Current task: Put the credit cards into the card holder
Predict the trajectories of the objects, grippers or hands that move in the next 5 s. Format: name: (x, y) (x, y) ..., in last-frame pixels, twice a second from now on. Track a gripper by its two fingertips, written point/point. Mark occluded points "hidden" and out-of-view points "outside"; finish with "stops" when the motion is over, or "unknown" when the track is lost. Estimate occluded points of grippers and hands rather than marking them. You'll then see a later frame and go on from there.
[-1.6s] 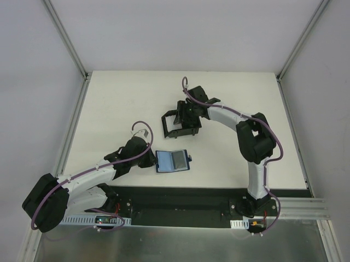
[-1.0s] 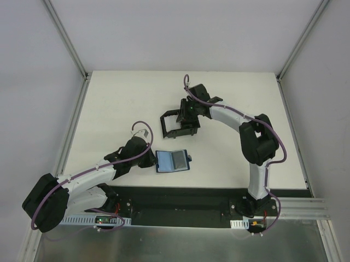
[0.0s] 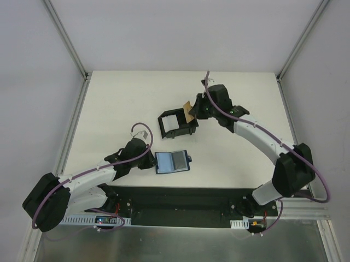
gold credit card: (188, 112) (182, 142) (178, 160) (177, 159) (177, 159) (177, 159) (176, 160) (172, 161) (170, 162) (169, 162) (168, 162)
robot's right gripper: (190, 113)/(190, 113) (178, 157)/(178, 157) (179, 161)/(179, 161) (178, 160)/(178, 160) (178, 160)/(178, 160) (177, 161)/(177, 161) (177, 162)/(177, 162) (173, 163)/(173, 163) (173, 161)/(178, 162) (169, 162)/(174, 162) (169, 163)/(172, 163)

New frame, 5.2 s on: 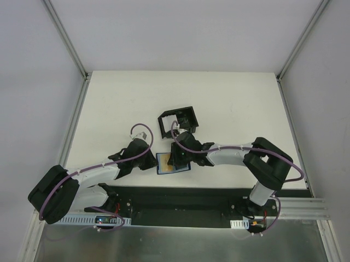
robot's left gripper: (159, 163)/(159, 163) (159, 161)/(159, 161) (165, 157)/(165, 157) (165, 158)/(165, 158) (156, 164)/(157, 164) (156, 165)/(156, 165) (156, 165)/(156, 165) (156, 164)/(157, 164) (157, 161)/(157, 160) stops
robot's right gripper: (168, 163)/(171, 163) (171, 159)/(177, 159) (180, 160)/(181, 160) (183, 160)/(184, 160) (184, 159)/(185, 159) (176, 157)/(177, 157) (173, 159)/(175, 159) (165, 158)/(172, 157) (159, 165)/(168, 162) stops

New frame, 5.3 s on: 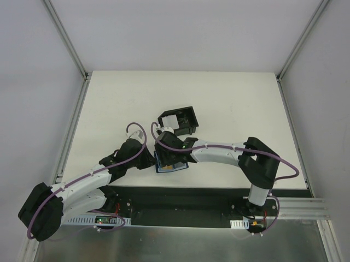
gold credit card: (167, 162) (169, 161) (172, 161) (175, 160) stops
robot's right gripper: (160, 163)/(168, 161) (162, 163)/(169, 160) (166, 160)/(173, 158) (169, 157)/(174, 155) (180, 156)/(185, 155) (178, 134)/(187, 132) (172, 123)/(183, 122) (169, 122)/(179, 122) (171, 121)/(178, 121) (174, 120)/(176, 120) (177, 117)/(177, 117)

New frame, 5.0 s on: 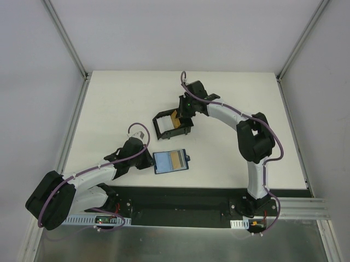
gold credit card: (176, 119) (182, 110) (179, 130) (176, 151) (175, 159) (175, 159) (176, 159) (176, 159) (175, 159) stops
robot's right gripper: (177, 117)/(177, 117) (183, 108)/(183, 108) (181, 142)/(181, 142) (176, 155)/(176, 155) (176, 157)/(176, 157) (178, 156)/(178, 156) (179, 156)/(179, 156) (177, 156)/(177, 156) stops

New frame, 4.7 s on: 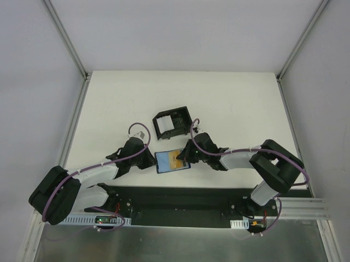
gold credit card: (175, 159) (172, 160) (170, 161) (169, 161) (166, 162) (166, 162) (166, 161) (166, 160) hidden hidden hidden
robot's left gripper: (157, 162)/(158, 162) (157, 162)/(158, 162) (157, 162)/(158, 162) (158, 162)/(158, 162) (158, 162)/(158, 162) (158, 162)/(158, 162) (156, 163)/(156, 163) (157, 160)/(158, 160) (171, 157)/(172, 157) (155, 163)/(156, 163) (154, 165)/(154, 165)
robot's right gripper: (178, 158)/(178, 158) (174, 159)/(174, 159) (172, 160)/(174, 160) (170, 161)/(173, 161) (168, 162)/(171, 162) (168, 163)/(172, 162) (177, 157)/(182, 156) (184, 160)/(187, 160) (184, 159)/(187, 159) (186, 159)/(190, 159) (175, 160)/(179, 160)

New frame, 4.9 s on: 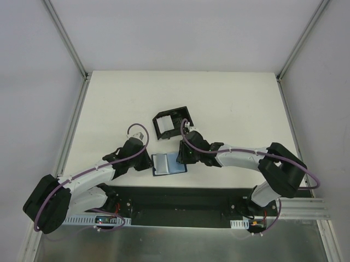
robot's right gripper: (177, 160)/(181, 160) (170, 158)/(174, 158) (173, 161)/(178, 161) (184, 161)/(188, 161) (176, 160)/(181, 160) (174, 163)/(178, 163) (163, 161)/(167, 161) (168, 157)/(174, 157) (177, 161)/(182, 160) (176, 161)/(181, 160) (165, 164)/(170, 163)

